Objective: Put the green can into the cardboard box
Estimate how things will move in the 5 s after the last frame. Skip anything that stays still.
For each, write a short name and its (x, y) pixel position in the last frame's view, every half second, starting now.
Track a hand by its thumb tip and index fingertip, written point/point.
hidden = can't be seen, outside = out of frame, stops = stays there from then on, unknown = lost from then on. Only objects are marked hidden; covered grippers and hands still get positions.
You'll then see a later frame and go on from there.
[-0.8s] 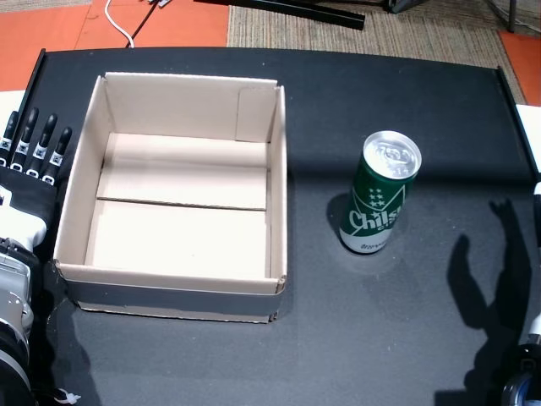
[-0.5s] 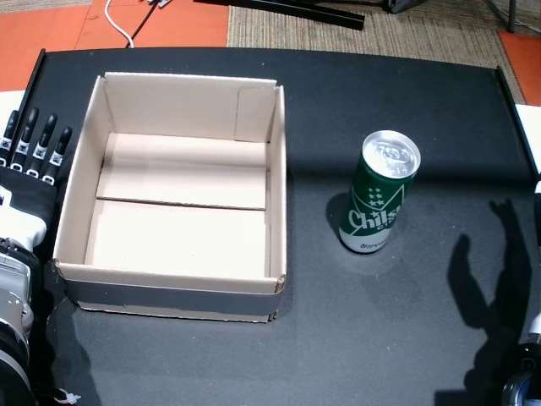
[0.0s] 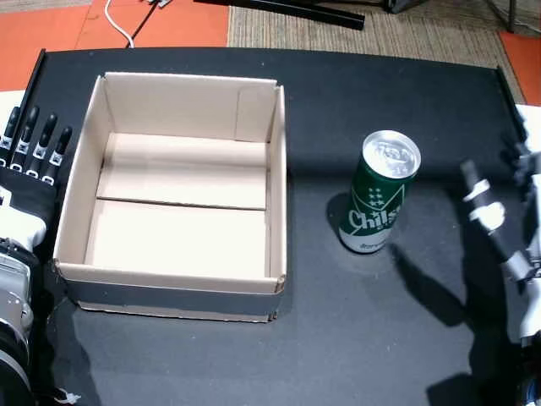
green soda can: (379, 193) (379, 193) (377, 193) (374, 194) (370, 195) (363, 196) (356, 184) (352, 179) (357, 81) (325, 0) (167, 71)
left robot hand: (0, 140)/(16, 109) (0, 139)/(17, 109) (0, 139)/(17, 108) (0, 139)/(17, 108) (0, 139)/(17, 108) (0, 141)/(15, 112) (0, 140)/(15, 110) (0, 135)/(17, 104) (0, 133)/(20, 102) (1, 134)/(23, 103) (5, 134)/(29, 106)
right robot hand: (466, 164)/(511, 123) (417, 200)/(457, 137) (378, 218)/(417, 149) (357, 212)/(398, 157) (335, 206)/(379, 165) (318, 214)/(353, 147) (316, 192)/(339, 134) (317, 188)/(335, 142) (315, 100)/(343, 37) (272, 4)/(309, 0) (131, 110)/(141, 41)

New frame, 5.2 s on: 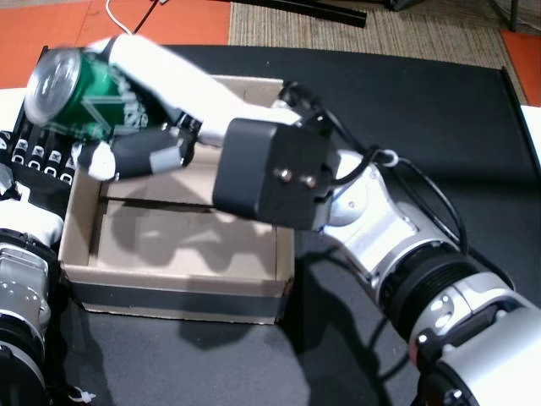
green soda can: (103, 100) (166, 217) (174, 218) (163, 210) (155, 217) (164, 216) (168, 215) (167, 215) (170, 214) (166, 215) (164, 214)
right robot hand: (74, 152)/(74, 58) (136, 255)/(123, 183) (140, 257)/(129, 186) (130, 249)/(119, 176) (126, 253)/(100, 173) (105, 214)/(102, 121) (53, 101)/(116, 20) (88, 57)/(178, 0) outside outside outside

